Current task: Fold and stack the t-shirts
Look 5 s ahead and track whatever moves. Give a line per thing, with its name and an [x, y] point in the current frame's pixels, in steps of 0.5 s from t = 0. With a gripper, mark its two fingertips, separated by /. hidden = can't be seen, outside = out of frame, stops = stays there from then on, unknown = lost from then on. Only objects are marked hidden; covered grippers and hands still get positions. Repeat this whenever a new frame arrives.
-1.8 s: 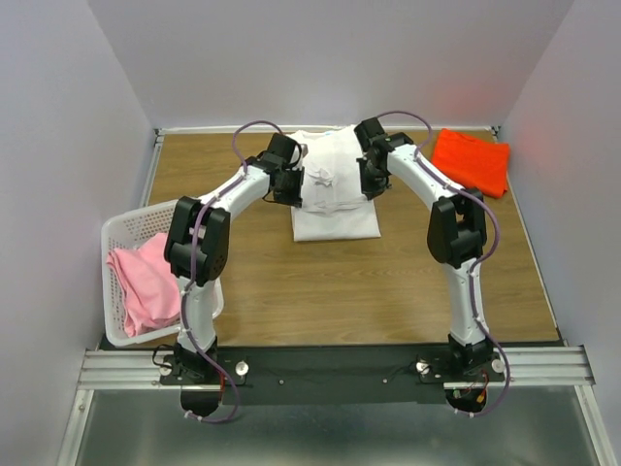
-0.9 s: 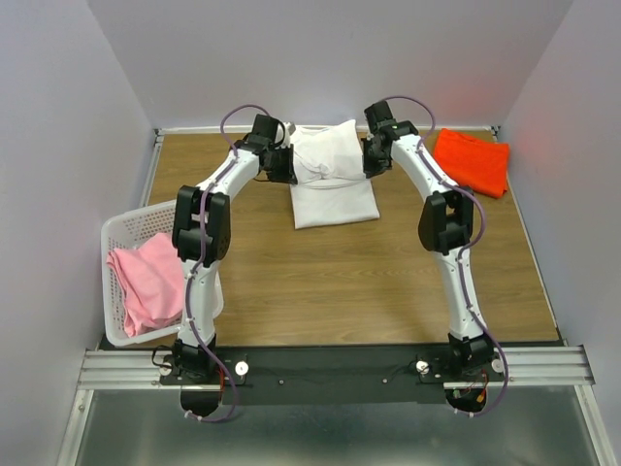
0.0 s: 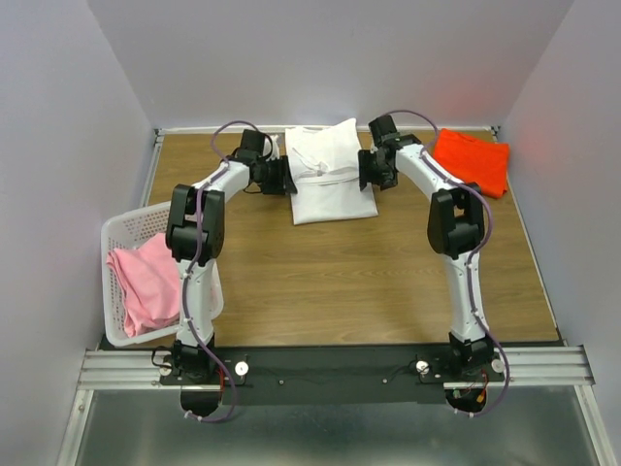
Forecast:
white t-shirt: [329, 173] [329, 174] [336, 197] [340, 235] stops
robot's left gripper: [286, 193]/[296, 191] [292, 202]/[299, 202] [298, 230]/[298, 230] [297, 270]/[297, 270] [290, 254]/[301, 257] [312, 272]/[321, 276] [314, 283]/[322, 287] stops
robot's right gripper: [362, 189]/[380, 189] [369, 206]/[375, 206] [379, 232]/[379, 232] [387, 273]/[388, 273] [367, 249]/[382, 251] [339, 251]/[353, 251] [334, 247]/[348, 247] [331, 218]/[347, 218] [336, 248]/[352, 247] [332, 257]/[347, 256] [330, 244]/[347, 243]

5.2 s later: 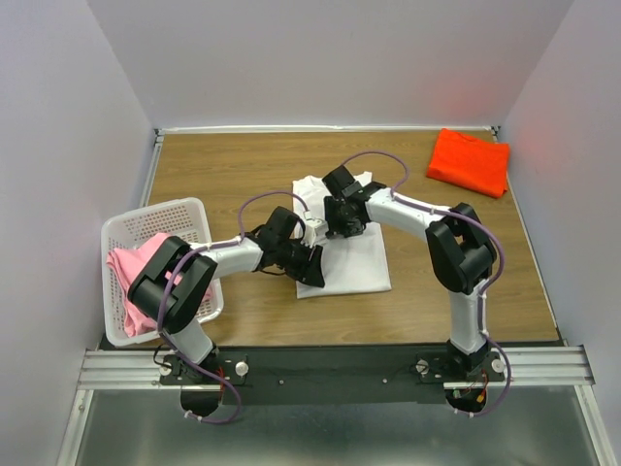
robot's left gripper: [317, 280]/[324, 285] [316, 279]/[324, 284] [317, 256]/[327, 261] [292, 263]/[305, 266] [280, 276]/[295, 278] [283, 282]/[296, 284] [287, 290]/[299, 291] [295, 290]/[302, 291] [299, 294]/[299, 294] [292, 293]/[292, 293] [290, 289]/[290, 289]
robot's right gripper: [329, 235]/[346, 235] [337, 212]/[354, 213] [359, 225]/[380, 227] [370, 270]/[390, 272] [378, 284]/[387, 285] [381, 286]/[381, 286] [381, 286]/[381, 286] [381, 286]/[381, 286] [381, 287]/[381, 287] [389, 291]/[389, 291] [397, 289]/[397, 289]

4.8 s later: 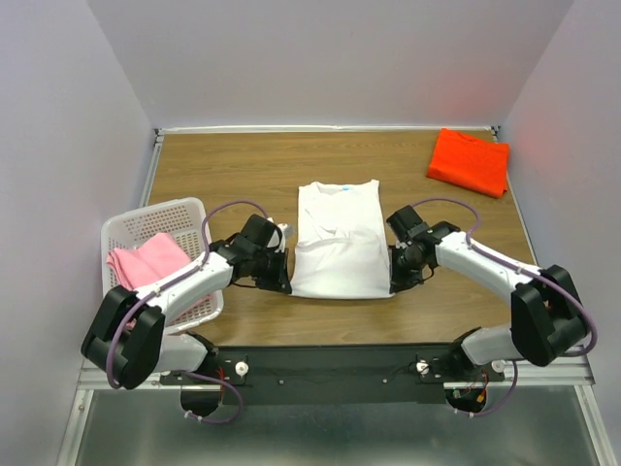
white t-shirt: [341, 242] [343, 251] [343, 255] [345, 252] [345, 241] [344, 222] [338, 207] [331, 200] stops
robot's left gripper: [291, 291]/[291, 291] [288, 287]/[288, 287] [289, 287]/[289, 287] [288, 269]/[288, 269] [291, 245]/[291, 245] [291, 223]/[291, 223] [289, 208]/[289, 208] [275, 175]/[294, 167] [275, 197]/[295, 189] [282, 209]/[301, 203] [288, 210]/[299, 207]
robot's right gripper: [393, 290]/[393, 290] [403, 288]/[403, 288] [406, 277]/[406, 277] [401, 251]/[401, 251] [397, 225]/[397, 225] [390, 202]/[390, 202] [382, 188]/[382, 188] [364, 166]/[389, 169] [357, 172]/[381, 175] [359, 193]/[381, 195] [359, 189]/[379, 192]

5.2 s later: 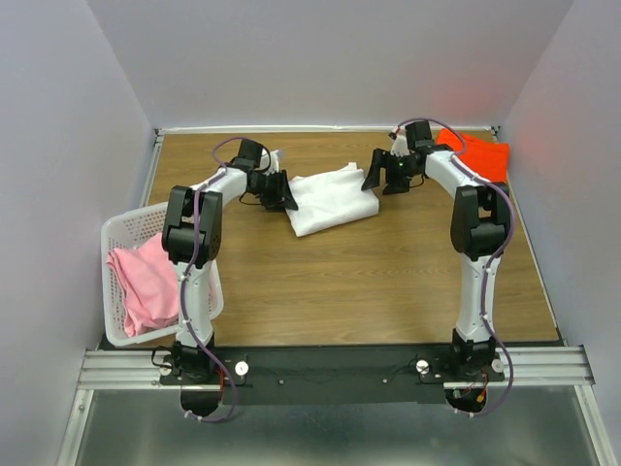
white t-shirt: [330, 199] [332, 199] [335, 200] [342, 197] [375, 181] [407, 165] [437, 147] [449, 135] [457, 134] [464, 134] [466, 142]
robot's left gripper: [291, 210]/[297, 208] [295, 209]/[297, 209] [300, 209]/[302, 208] [301, 207]/[310, 205] [299, 207]/[309, 206] [298, 210]/[307, 209] [296, 215]/[306, 213] stops
robot's right gripper: [362, 189]/[381, 194] [355, 189]/[369, 195] [346, 195]/[357, 199] [355, 199]/[355, 199] [392, 183]/[392, 183] [430, 153]/[430, 153] [452, 135]/[452, 135] [458, 126]/[458, 126] [470, 125]/[470, 125] [479, 129]/[479, 129] [484, 139]/[484, 139]

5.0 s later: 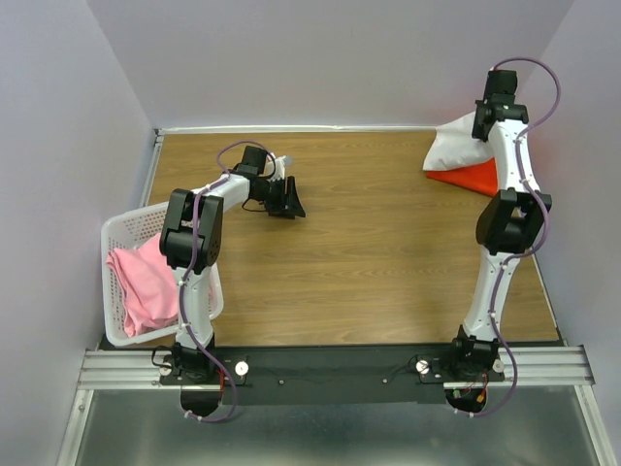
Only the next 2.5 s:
white t-shirt: [466, 141] [471, 153] [475, 161] stops
robot's left gripper: [294, 217]/[304, 216] [290, 220]/[301, 218] [284, 222]/[296, 221] [282, 207]/[294, 206] [270, 171]/[284, 170] [240, 171]/[257, 169]
robot's right gripper: [484, 137]/[484, 137] [487, 151]/[487, 151] [479, 158]/[509, 160] [472, 148]/[503, 153] [399, 176]/[427, 179] [364, 212]/[389, 215]

